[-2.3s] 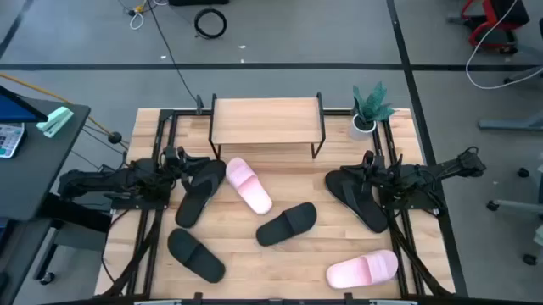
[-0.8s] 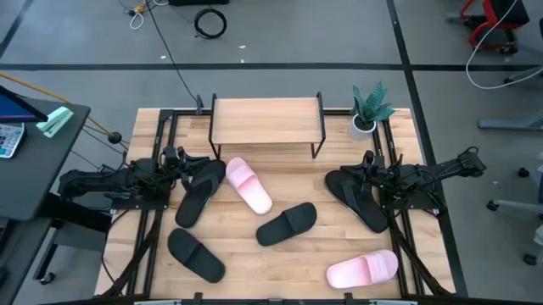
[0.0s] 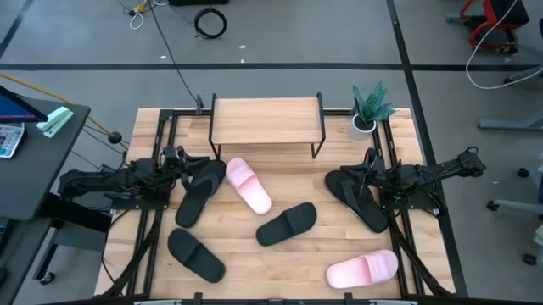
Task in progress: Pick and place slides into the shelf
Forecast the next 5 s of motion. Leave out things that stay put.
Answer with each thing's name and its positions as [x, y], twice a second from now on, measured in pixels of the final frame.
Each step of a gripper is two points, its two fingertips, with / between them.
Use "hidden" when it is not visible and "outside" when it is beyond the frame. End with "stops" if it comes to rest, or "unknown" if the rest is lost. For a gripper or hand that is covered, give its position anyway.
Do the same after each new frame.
pink slide sandal: [249, 185] [249, 185] [249, 185] [249, 185] [249, 185] [249, 185] [249, 185] [247, 184] [254, 192] [260, 198] [244, 148]
robot's left gripper: [210, 158]/[210, 159] [209, 157]/[209, 158] [206, 158]/[206, 160] [216, 158]/[217, 163] [242, 166]/[244, 173] [252, 183]/[254, 190] [244, 174]/[247, 182] [243, 174]/[246, 181] [242, 169]/[243, 170] [263, 182]/[263, 182] [245, 128]/[245, 129]
robot's right gripper: [340, 168]/[340, 168] [340, 167]/[340, 166] [340, 159]/[342, 154] [340, 155]/[343, 149] [339, 157]/[341, 152] [337, 158]/[339, 153] [333, 163]/[336, 158] stops

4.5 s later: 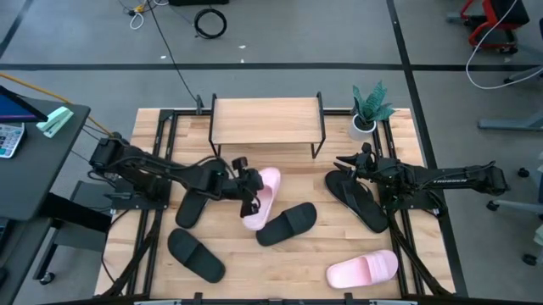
pink slide sandal: [260, 198] [244, 148] [235, 120] [230, 114] [224, 112] stops
robot's left gripper: [263, 182]/[263, 182] [245, 128]/[245, 129] [227, 105]/[227, 106] [226, 102]/[226, 103] [220, 97]/[222, 103] [217, 95]/[219, 101] [230, 110]/[233, 116] [233, 116]/[236, 120] stops
robot's right gripper: [333, 163]/[336, 158] [333, 163]/[336, 158] [333, 163]/[336, 158] [333, 163]/[336, 158] [333, 163]/[336, 158] [332, 184]/[331, 180] [329, 195]/[330, 190] [330, 245]/[333, 241] [367, 278]/[372, 276] [370, 279]/[375, 276] [368, 265]/[372, 263]

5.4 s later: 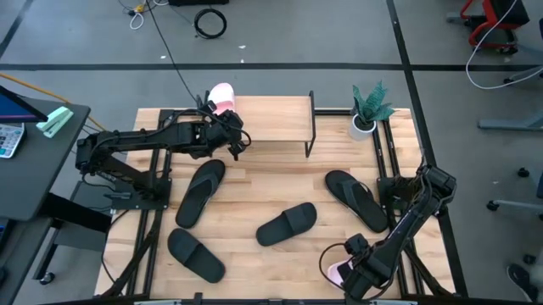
pink slide sandal: [363, 269] [363, 269] [363, 269] [365, 269] [368, 271] [345, 260] [302, 204] [281, 133] [256, 102] [249, 103] [249, 107]
robot's left gripper: [234, 117]/[235, 119] [234, 117]/[235, 119] [234, 117]/[235, 119] [234, 117]/[235, 118] [234, 117]/[235, 119] [234, 117]/[235, 119] [231, 115]/[232, 116] [214, 105]/[214, 106] [211, 107]/[212, 108] stops
robot's right gripper: [366, 264]/[371, 261] [369, 264]/[373, 261] [370, 264]/[374, 262] [376, 264]/[381, 262] [390, 266]/[394, 264] [352, 252]/[353, 251] [301, 185]/[301, 184] [273, 111]/[274, 111] [260, 88]/[260, 87] [252, 90]/[252, 89] [251, 93]/[252, 90]

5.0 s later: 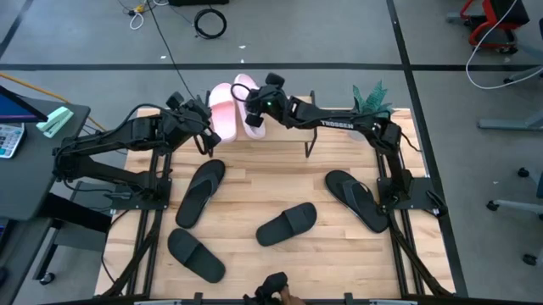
pink slide sandal: [249, 107] [248, 109] [248, 112] [249, 109] [249, 111] [249, 111] [249, 111] [248, 111] [242, 114] stops
robot's left gripper: [210, 108]/[211, 109] [206, 112]/[207, 113] [206, 112]/[207, 113] [206, 112]/[207, 113] [202, 115]/[203, 116] [200, 120]/[200, 121] [202, 122]/[203, 123] [203, 122]/[203, 123] [203, 122]/[203, 123] [204, 125]/[205, 126] [211, 146]/[211, 147]
robot's right gripper: [251, 93]/[252, 90] [246, 97]/[250, 89] [249, 98]/[253, 91] [249, 98]/[253, 90] [248, 105]/[251, 97] [273, 120]/[275, 117] [273, 111]/[274, 111] [260, 114]/[260, 114] [251, 121]/[251, 121] [259, 127]/[259, 127] [276, 169]/[276, 169]

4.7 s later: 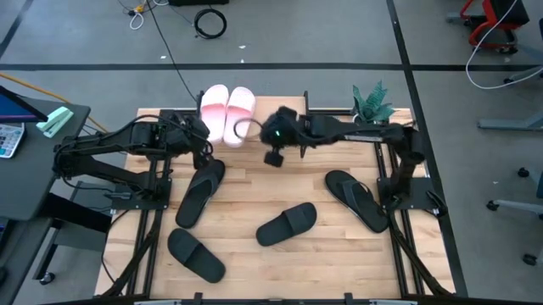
black slide sandal: [196, 255] [196, 255] [196, 255] [196, 255] [193, 257] [189, 258] [187, 258] [186, 257] [185, 255] [204, 241] [238, 195]
robot's left gripper: [208, 136]/[209, 137] [214, 158]/[214, 159] [211, 213]/[212, 216] [199, 238]/[205, 246] [194, 246]/[202, 255] [184, 246]/[190, 252] [182, 249]/[185, 252] [179, 249]/[181, 251] [180, 248]/[180, 248] [203, 231]/[203, 231] [237, 185]/[237, 185]
robot's right gripper: [265, 139]/[265, 139] [278, 175]/[278, 175] [280, 159]/[280, 159] [276, 142]/[276, 142] [276, 128]/[276, 128] [276, 127]/[276, 126] [276, 127]/[276, 126] [276, 127]/[276, 127] [276, 127]/[276, 127] [277, 124]/[278, 124] [312, 118]/[312, 118]

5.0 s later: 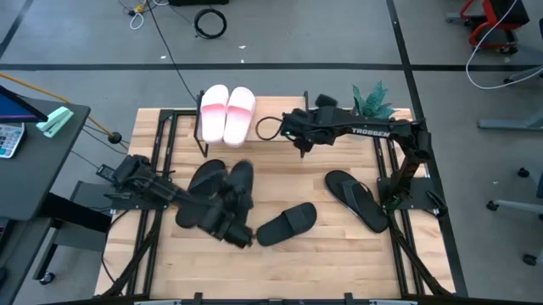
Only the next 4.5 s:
black slide sandal: [238, 195] [261, 160] [277, 133] [272, 115] stops
robot's left gripper: [237, 185]/[237, 185] [255, 144]/[255, 144] [284, 121]/[284, 121] [270, 100]/[270, 100] [262, 97]/[262, 99] [262, 96]/[264, 103] [271, 91]/[273, 97] [266, 82]/[269, 88] [264, 98]/[266, 103] [264, 98]/[266, 103]
robot's right gripper: [312, 118]/[312, 118] [340, 98]/[340, 97] [359, 96]/[359, 96] [353, 113]/[354, 113] [359, 121]/[360, 121] [356, 126]/[356, 126] [321, 181]/[321, 181] [294, 212]/[294, 211] [282, 228]/[283, 222] [281, 228]/[282, 220]

